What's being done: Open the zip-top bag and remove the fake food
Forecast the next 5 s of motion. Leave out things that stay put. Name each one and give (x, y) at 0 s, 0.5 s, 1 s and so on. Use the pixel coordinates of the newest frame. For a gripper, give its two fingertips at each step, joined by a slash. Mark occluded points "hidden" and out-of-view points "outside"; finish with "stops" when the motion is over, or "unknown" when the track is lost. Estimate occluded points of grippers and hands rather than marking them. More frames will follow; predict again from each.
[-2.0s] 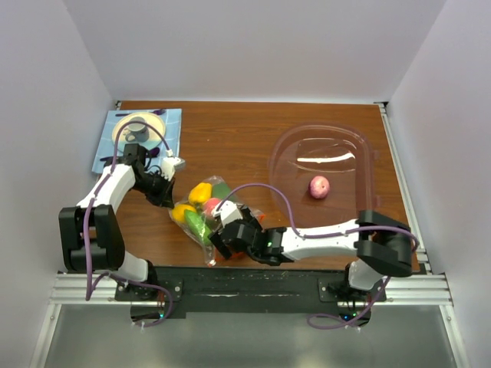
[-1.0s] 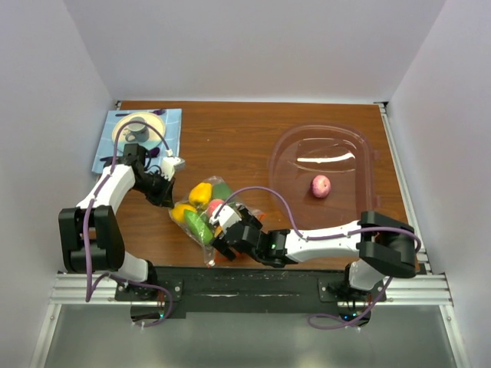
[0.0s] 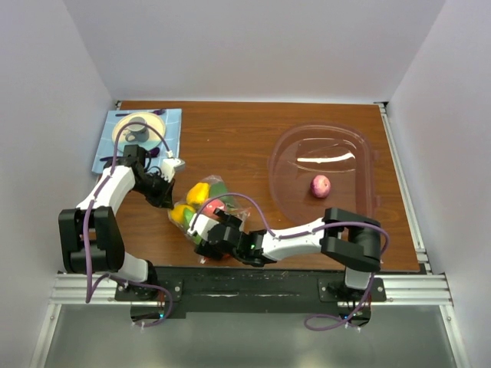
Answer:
yellow-orange mango: hidden hidden hidden hidden (311, 162) (314, 169) (307, 176) stops
pink peach: (214, 209) (216, 211) (218, 212) (218, 212) (221, 216) (223, 235) (224, 235) (224, 234) (218, 231) stops
green cucumber: (194, 226) (193, 227) (196, 229) (196, 230) (197, 232) (198, 240) (200, 242) (199, 242) (197, 239) stops
green bell pepper: (219, 194) (220, 195) (222, 195) (222, 196) (222, 196) (219, 197) (219, 197) (219, 197) (228, 203) stops
yellow bell pepper: (198, 194) (199, 195) (199, 195) (199, 195) (199, 196) (196, 198) (196, 198) (198, 198) (209, 194) stops
robot's left gripper: (173, 207)/(173, 207) (173, 207)/(173, 207) (173, 208)/(173, 208) (173, 208)/(173, 208) (175, 206)/(175, 206) (174, 199)/(177, 202) (185, 193)/(189, 196) (187, 196)/(191, 199) (197, 199)/(199, 201) (197, 206)/(198, 207) (197, 208)/(197, 208)
robot's right gripper: (210, 244)/(222, 220) (209, 250)/(219, 231) (228, 224)/(244, 210) (277, 185)/(304, 183) (270, 191)/(270, 191) (251, 230)/(251, 230) (228, 249)/(244, 236) (220, 250)/(237, 235) (212, 243)/(228, 228) stops

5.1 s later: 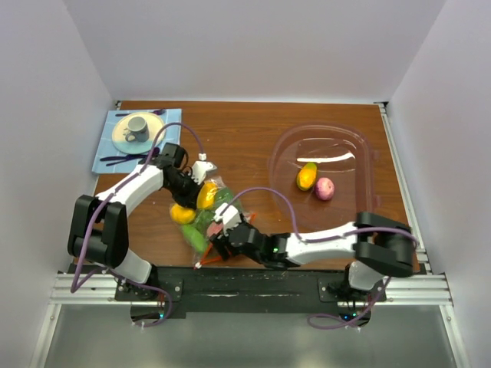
yellow-orange mango: (307, 176) (308, 175) (312, 171) (315, 171) stops
pink peach: (218, 232) (238, 224) hidden (292, 171) (294, 178) (300, 186) stops
green cucumber: (194, 238) (191, 236) (197, 241) (197, 241) (199, 241) (199, 241) (197, 242) (194, 244) (191, 243) (195, 241) (213, 234)
green bell pepper: (226, 202) (217, 196) (220, 199) (220, 198) (219, 198) (218, 199) (217, 199) (215, 200) stops
yellow bell pepper: (206, 195) (197, 191) (199, 192) (199, 192) (198, 193) (197, 194) (196, 195) stops
yellow lemon: (183, 213) (175, 213) (176, 217) (177, 217) (178, 218) (177, 219) stops
robot's left gripper: (195, 208)/(195, 208) (186, 205)/(186, 205) (183, 188)/(189, 193) (176, 195)/(185, 201) (183, 204)/(183, 204) (182, 205)/(182, 205) (181, 207)/(181, 207) stops
robot's right gripper: (215, 243)/(229, 228) (261, 206)/(281, 198) (286, 188)/(314, 189) (281, 193)/(303, 192) (248, 233)/(254, 229) (229, 238)/(233, 235) (227, 243)/(233, 239) (208, 257)/(221, 243) (196, 255)/(209, 240) (195, 253)/(204, 243) (215, 248)/(223, 239)

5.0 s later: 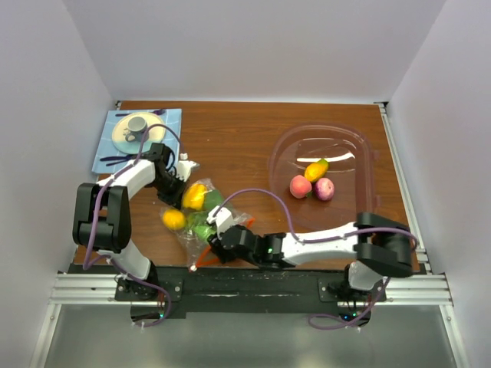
green cucumber: (210, 234) (268, 218) (308, 198) hidden hidden (315, 199) stops
bunch of green grapes: (203, 220) (204, 220) (206, 219) (207, 219) (206, 222) (205, 226) (203, 227) (201, 226) (199, 225) (229, 219) (272, 199)
green bell pepper: (214, 202) (217, 202) (222, 201) (225, 200) (223, 202) (221, 204) (220, 204) (220, 203) (219, 203) (220, 206) (224, 208)
yellow bell pepper: (194, 197) (196, 196) (202, 195) (205, 197) (203, 199) (200, 201) (199, 202) (198, 201) (197, 200) (199, 201) (201, 202)
yellow lemon: (173, 219) (175, 217) (180, 210) (182, 208) (181, 214) (180, 220) stops
robot's left gripper: (180, 208)/(180, 208) (178, 207)/(178, 207) (189, 186)/(189, 186) (186, 200)/(186, 200) (178, 205)/(178, 205) (180, 206)/(180, 206) (181, 206)/(181, 206) (183, 208)/(183, 208) stops
robot's right gripper: (213, 248)/(221, 240) (266, 233)/(277, 227) (309, 203)/(321, 204) (293, 196)/(321, 196) (257, 229)/(257, 229) (232, 240)/(232, 240) (211, 239)/(223, 226) (204, 232)/(222, 213) (209, 221)/(209, 221) (232, 229)/(232, 229) (301, 197)/(302, 197)

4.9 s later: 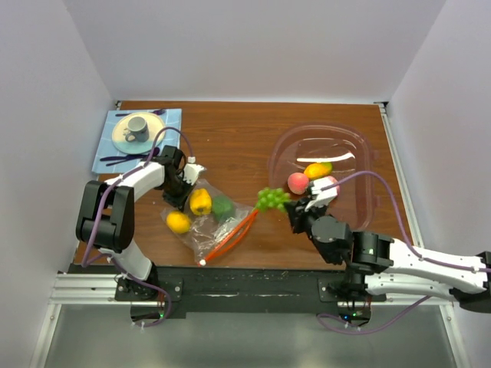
clear zip-top bag with orange zipper: (208, 222) (214, 223) (211, 223) (210, 222) (206, 218) (203, 211) (202, 212) (211, 212) (216, 216) (219, 221) (216, 221)
pink peach: (298, 183) (299, 170) (299, 173) stops
bunch of green grapes: (272, 199) hidden (311, 195) (311, 195) (311, 195) (311, 195) (311, 195) (311, 195) hidden (313, 192) (313, 192)
green bell pepper: (222, 208) (228, 208) (228, 209) (227, 209) (224, 207) hidden hidden (261, 202) (298, 194) hidden (322, 214)
yellow bell pepper: (200, 202) (207, 202) (206, 202) (206, 202) (204, 202) (201, 198) (199, 199) (208, 199) (212, 199) (211, 199) (216, 199)
yellow lemon: (178, 222) (184, 220) (183, 222) (182, 223) (182, 223) (185, 222) (183, 224) (188, 223) stops
robot's left gripper: (182, 210)/(182, 210) (187, 205)/(187, 205) (185, 210)/(185, 210) (185, 211)/(185, 211) (185, 211)/(185, 211) (185, 212)/(185, 212) (183, 214)/(183, 214) (186, 213)/(186, 213) (186, 213)/(186, 213) (185, 211)/(185, 211) (183, 194)/(186, 196)
robot's right gripper: (286, 203)/(286, 202) (303, 181)/(331, 184) (269, 208)/(269, 208) (235, 239)/(236, 238) (216, 225)/(239, 211) (218, 209)/(241, 197) (216, 206)/(229, 198) (242, 221)/(258, 212) (290, 202)/(310, 200) (295, 187)/(312, 186) (258, 228)/(258, 228)

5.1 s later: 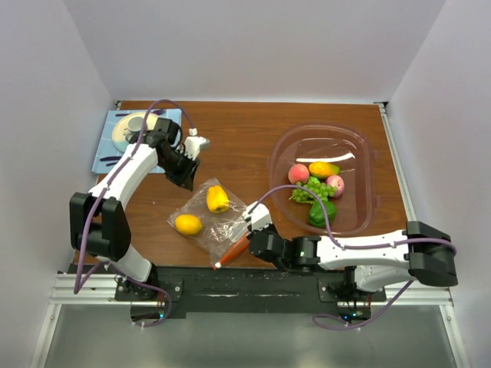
clear zip-top bag with orange zipper: (216, 222) (216, 222) (215, 221) (215, 220) (213, 223) (208, 228) (208, 231) (215, 228) (215, 228) (217, 229) (223, 232)
yellow bell pepper: (217, 199) (217, 199) (220, 202) (224, 207) hidden hidden (258, 219) (302, 197) hidden (300, 204) (300, 204)
yellow lemon: (188, 224) (186, 222) (186, 217) (187, 218) (187, 230) (186, 238) (186, 240) (186, 240) (187, 240) (191, 238) (197, 234)
robot's left gripper: (189, 187)/(192, 189) (212, 187)/(213, 188) (215, 186)/(216, 187) (221, 199)/(222, 199) (217, 219)/(217, 219) (211, 221)/(211, 221) (205, 220)/(205, 220) (201, 181)/(204, 185) (165, 228)/(166, 231) (174, 227)/(176, 229) (182, 222)/(183, 224)
robot's right gripper: (255, 233)/(255, 233) (241, 242)/(241, 242) (232, 239)/(232, 238) (219, 237)/(239, 223) (221, 222)/(243, 210) (226, 229)/(243, 219) (250, 230)/(269, 220) (297, 196)/(325, 198) (285, 191)/(305, 189) (247, 228)/(248, 227) (251, 229)/(251, 229)

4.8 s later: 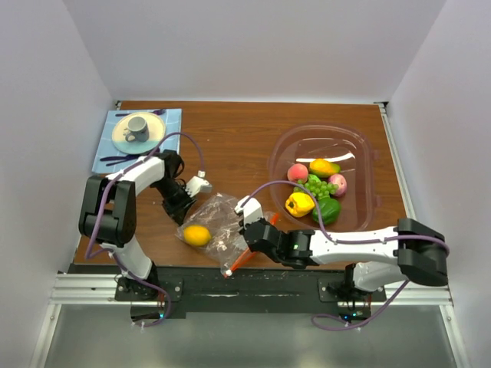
clear zip-top bag with orange zipper: (223, 232) (223, 234) (223, 235) (223, 235) (223, 230) (217, 227) (214, 226) (218, 225) (222, 223) (226, 229) (228, 233)
yellow lemon: (196, 235) (197, 234) (197, 235) (197, 235) (196, 233) (188, 228) (184, 226) (191, 222) (201, 224) (204, 234) (206, 239)
robot's left gripper: (181, 223)/(182, 225) (182, 222)/(183, 223) (182, 221)/(183, 222) (182, 222)/(183, 223) (193, 214)/(194, 215) (198, 211)/(199, 212) (167, 204)/(169, 207) (176, 212)/(177, 214) (190, 216)/(191, 218) (202, 224)/(202, 225) (212, 230)/(212, 231)
robot's right gripper: (245, 230)/(245, 230) (256, 240)/(256, 240) (259, 250)/(259, 250) (257, 255)/(257, 255) (235, 249)/(240, 245) (224, 248)/(232, 240) (219, 245)/(227, 238) (218, 246)/(226, 239) (216, 248)/(228, 237) (206, 251)/(225, 231) (205, 250)/(224, 231)

